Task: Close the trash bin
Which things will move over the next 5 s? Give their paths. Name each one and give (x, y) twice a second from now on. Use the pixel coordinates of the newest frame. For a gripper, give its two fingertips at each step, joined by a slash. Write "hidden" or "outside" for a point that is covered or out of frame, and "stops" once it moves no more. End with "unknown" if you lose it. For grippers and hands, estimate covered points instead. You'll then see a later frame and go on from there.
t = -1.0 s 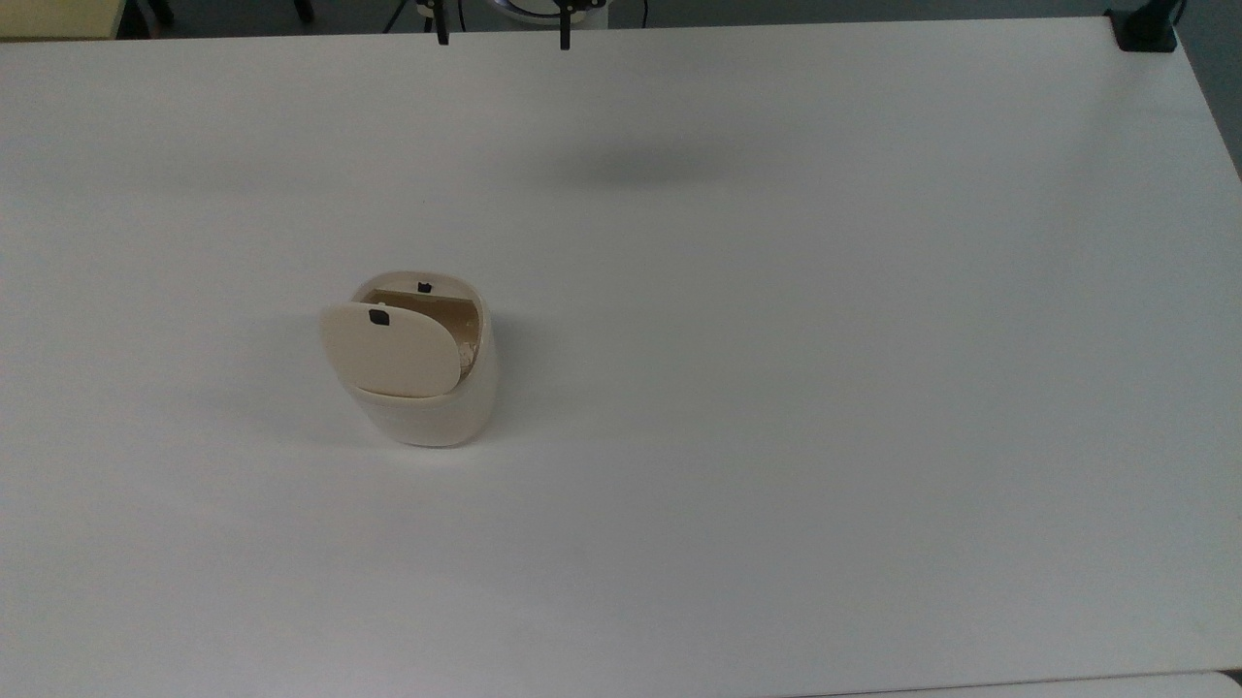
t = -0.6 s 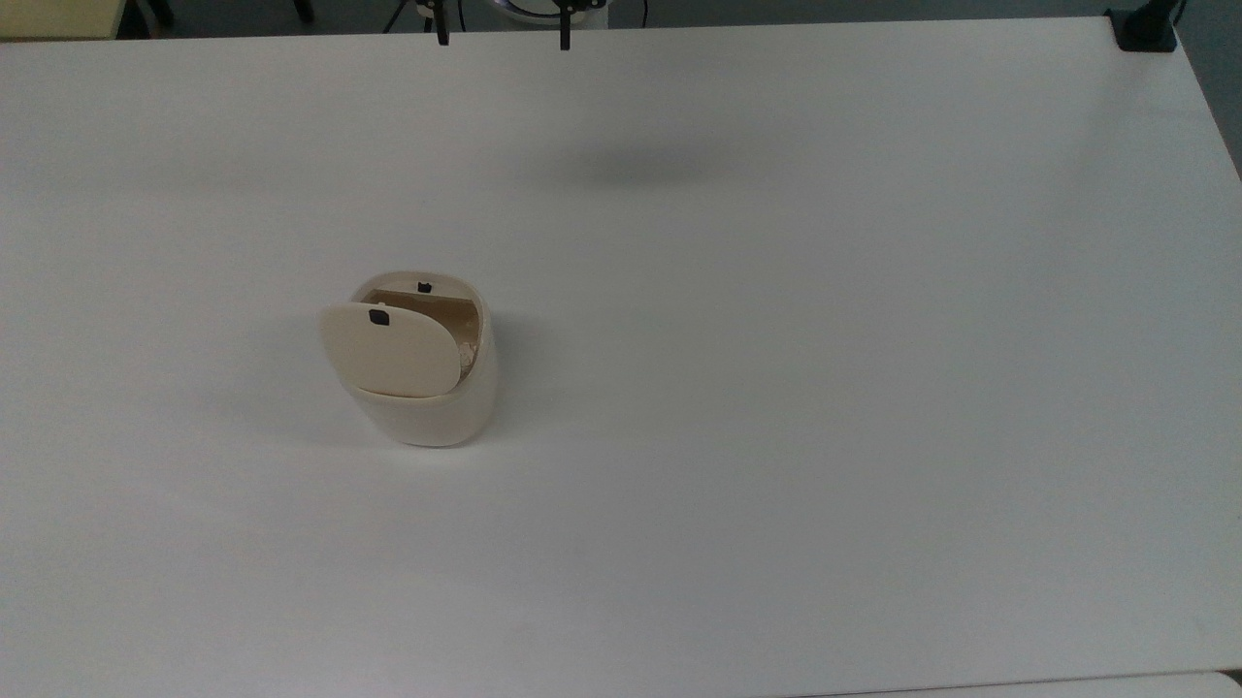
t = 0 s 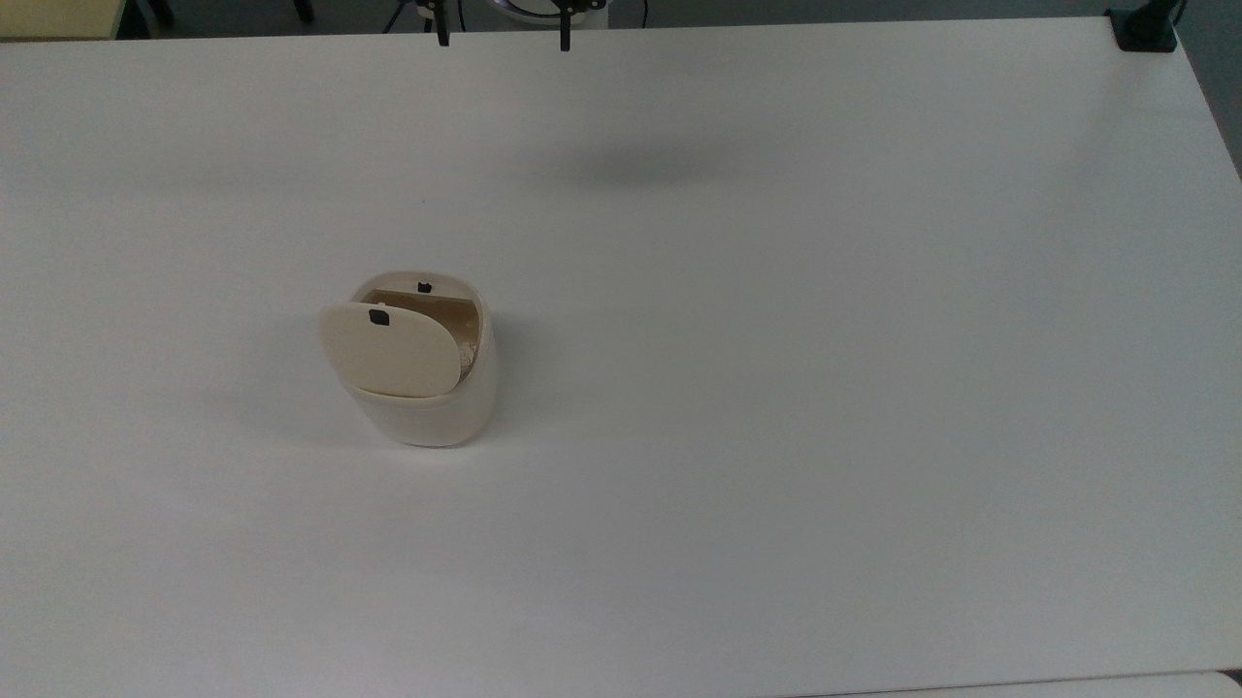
gripper: (454, 44)/(563, 48) (461, 49)/(556, 51) (504, 61)/(516, 61) (501, 76)/(512, 76) (453, 168)/(454, 168) (375, 289)/(376, 289) (359, 333)/(360, 334) (375, 318)/(376, 319) (401, 297)/(402, 297) (410, 311)/(411, 312) (413, 312)/(414, 312)

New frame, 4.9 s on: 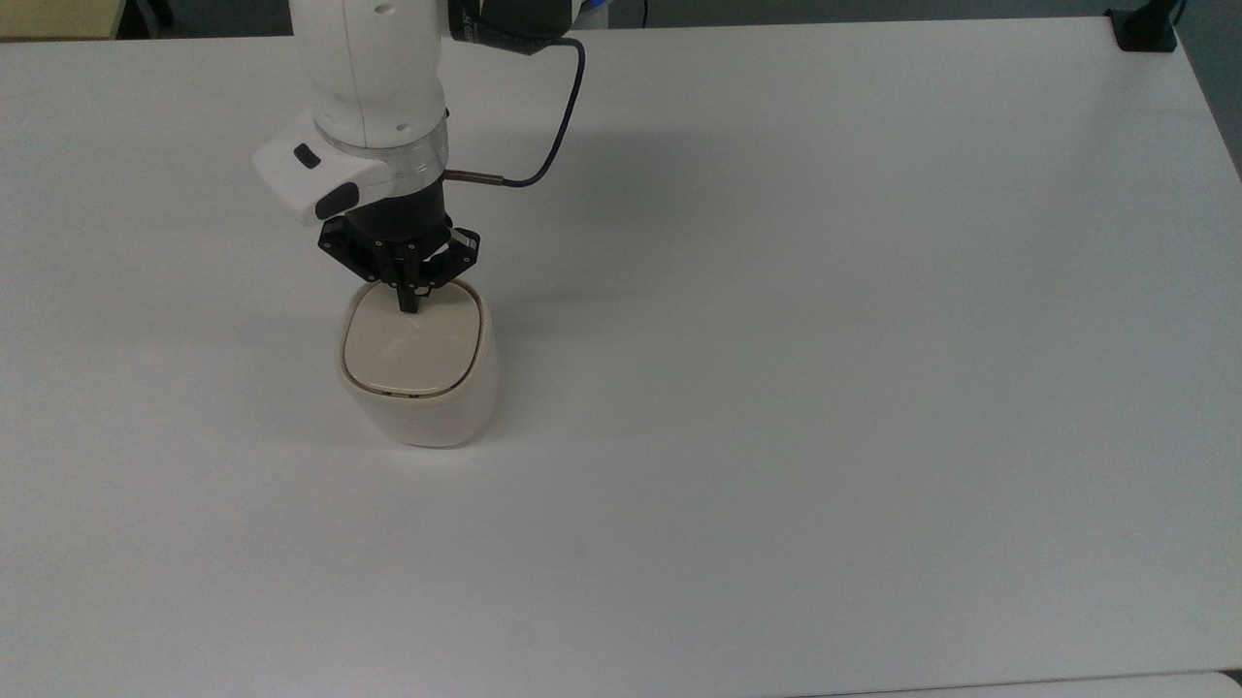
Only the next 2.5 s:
gripper: (412, 312)/(413, 312) (414, 313)/(414, 313) (435, 248)/(437, 248) (509, 141)/(512, 141) (497, 86)/(511, 87) (459, 77)/(536, 80)

